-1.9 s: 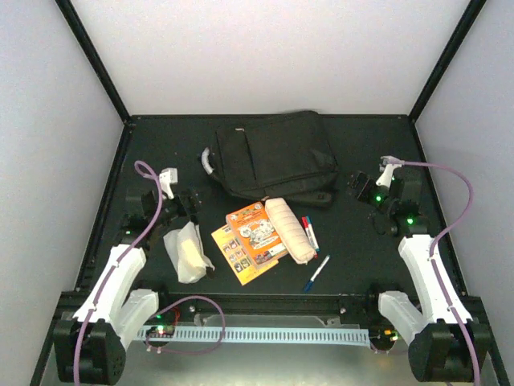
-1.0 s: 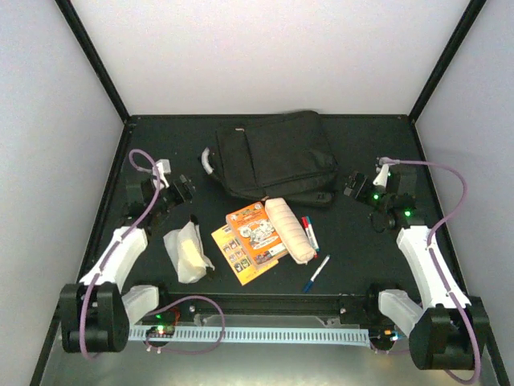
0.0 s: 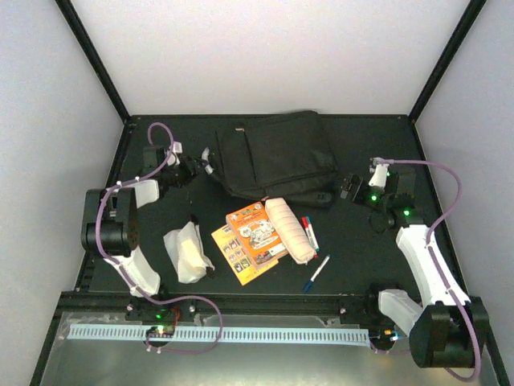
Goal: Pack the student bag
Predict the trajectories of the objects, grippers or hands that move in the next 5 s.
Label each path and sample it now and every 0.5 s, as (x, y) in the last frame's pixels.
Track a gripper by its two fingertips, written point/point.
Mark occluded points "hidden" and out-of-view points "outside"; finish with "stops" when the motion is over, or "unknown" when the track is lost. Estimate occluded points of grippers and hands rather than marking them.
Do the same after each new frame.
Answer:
black backpack: (273, 158) (273, 158) (283, 162) (288, 165) (288, 165) (289, 164) (306, 159) (333, 158) (348, 173) (354, 180) (354, 181)
orange book: (257, 234) (257, 234) (257, 234) (257, 234) (257, 234) (257, 234) (257, 234) (257, 234) (257, 234) (257, 229) (249, 197)
yellow booklet: (244, 251) (244, 251) (244, 251) (244, 251) (244, 251) (244, 251) (244, 251) (244, 251) (244, 251) (243, 246) (233, 218)
beige quilted pencil case: (290, 231) (290, 231) (296, 237) (300, 243) stops
left gripper: (202, 162)/(205, 167) (205, 164)/(207, 167) (216, 165)/(218, 169) (221, 166)/(222, 170) (221, 167)/(222, 170) (221, 168)/(222, 171) (225, 179)/(226, 186) (249, 210)/(248, 218) (276, 255)/(273, 262) (279, 268)/(274, 276) (255, 223)/(251, 234)
right gripper: (345, 179)/(341, 197) (331, 180)/(326, 199) (291, 178)/(290, 195) (251, 175)/(254, 192) (240, 178)/(244, 191) (245, 177)/(248, 186) (277, 165)/(279, 173) (319, 165)/(320, 172) (334, 184)/(336, 192) (337, 192)/(339, 199) (336, 192)/(338, 200)

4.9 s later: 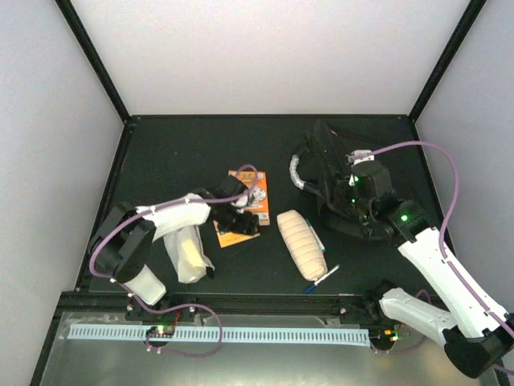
orange book: (249, 198) (248, 191) (247, 187) (247, 187) (247, 187) (247, 187) (247, 187) (247, 187) (247, 187) (245, 185) (244, 183)
yellow booklet: (233, 218) (232, 215) (231, 214) (231, 214) (231, 214) (231, 214) (231, 214) (230, 214) (229, 214) (227, 211) (224, 209)
beige quilted pencil case: (302, 245) (302, 245) (302, 245) (302, 245) (302, 245) (302, 245) (302, 245) (302, 245) (301, 242) (293, 220) (286, 197)
white mesh pouch: (188, 253) (188, 253) (188, 253) (187, 252) (186, 241) (189, 220) (190, 205) stops
blue-capped pen: (321, 279) (321, 279) (321, 279) (321, 279) (321, 279) (321, 279) (321, 279) (321, 279) (319, 276) (307, 255) (294, 234)
left gripper: (259, 221)/(257, 233) (223, 232)/(210, 238) (201, 242)/(179, 244) (196, 245)/(175, 246) (199, 231)/(185, 236) (219, 208)/(210, 217) (257, 209)/(249, 222) (326, 268)/(316, 276) (337, 288)/(326, 295) (314, 255)/(306, 263) (291, 223)/(286, 232)

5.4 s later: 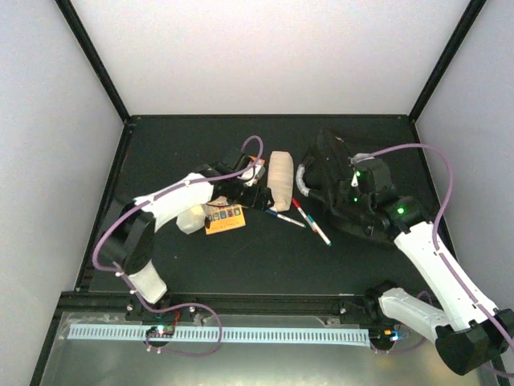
black backpack: (353, 185) (321, 197) (314, 191) (329, 195) (329, 198) (328, 198) (327, 199) (325, 197) (314, 190) (309, 190) (305, 189)
teal-capped marker: (319, 230) (316, 232) hidden hidden hidden hidden hidden hidden (335, 232) hidden hidden
left gripper: (274, 199)/(271, 209) (256, 179)/(252, 191) (240, 178)/(232, 191) (250, 195)/(260, 226) (267, 210)/(275, 249) (282, 210)/(288, 236) (290, 209)/(295, 227) (293, 208)/(298, 222) (285, 200)/(290, 211) (277, 199)/(281, 208) (270, 199)/(274, 206)
right gripper: (338, 194)/(340, 201) (289, 197)/(290, 204) (296, 193)/(297, 200) (314, 205)/(314, 212) (314, 208)/(315, 215) (314, 208)/(315, 216) (314, 206)/(315, 215) (317, 205)/(319, 217) (331, 221)/(333, 238) (326, 223)/(328, 240) (322, 225)/(324, 240)

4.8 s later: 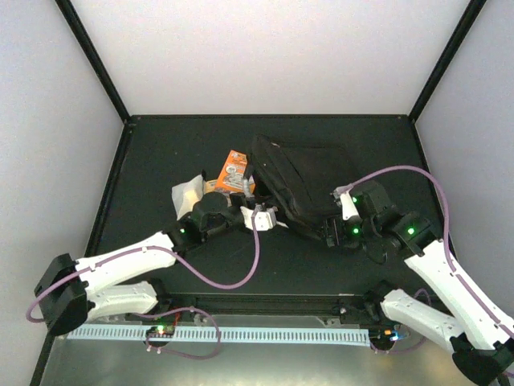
right gripper: (322, 225)/(324, 240) (321, 225)/(324, 240) (320, 230)/(323, 240) (322, 225)/(325, 233) (323, 224)/(325, 230) (324, 226)/(325, 231) (325, 228)/(327, 232) (325, 229)/(327, 233) (324, 227)/(325, 231) (319, 218)/(320, 222) (310, 200)/(310, 205)

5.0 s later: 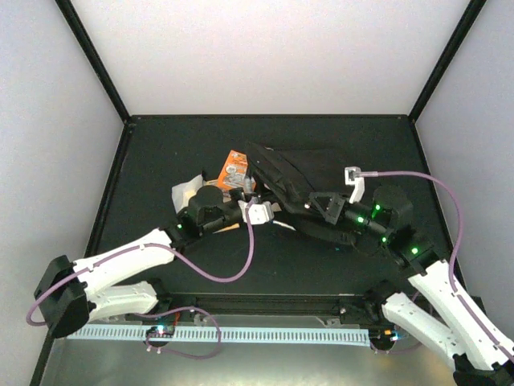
black backpack: (305, 192) (315, 188) (320, 184) (324, 180) (327, 183) (326, 192) (318, 195) (316, 196) (316, 196) (314, 196) (312, 195)
left gripper: (269, 194)/(272, 201) (274, 183)/(277, 190) (284, 176)/(287, 183) (295, 176)/(299, 183) (298, 191)/(301, 199) (291, 206)/(294, 213) (285, 210)/(288, 216) (283, 209)/(285, 216) (283, 209)/(285, 216) (281, 209)/(284, 216) (267, 206)/(276, 219)
right gripper: (309, 199)/(309, 204) (306, 179)/(306, 186) (316, 166)/(316, 171) (309, 153)/(308, 159) (309, 159)/(309, 166) (327, 172)/(328, 183) (328, 205)/(330, 219) (319, 215)/(322, 226) (317, 215)/(320, 224) (322, 210)/(324, 217) (320, 205)/(321, 211)

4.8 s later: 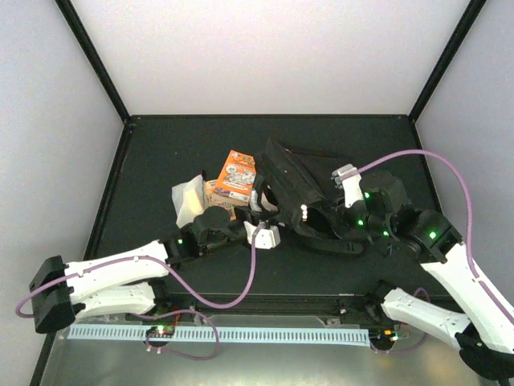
black backpack: (312, 197) (312, 193) (310, 189) (308, 187) (306, 185) (306, 185) (305, 185) (308, 185) (322, 189) stops
left gripper: (276, 213)/(279, 220) (253, 196)/(271, 217) (263, 193)/(272, 216) (281, 205)/(274, 222) (282, 210)/(273, 226) (283, 206)/(275, 221) (283, 205)/(277, 217) (279, 205)/(275, 213) (268, 201)/(266, 207) (260, 200)/(259, 205) (264, 190)/(261, 200)
right gripper: (322, 207)/(324, 214) (317, 201)/(318, 207) (312, 197)/(314, 204) (310, 197)/(312, 203) (310, 196)/(312, 203) (310, 196)/(312, 203) (310, 196)/(312, 203) (310, 196)/(312, 203) (315, 200)/(317, 206) (324, 203)/(326, 209) (324, 203)/(326, 209)

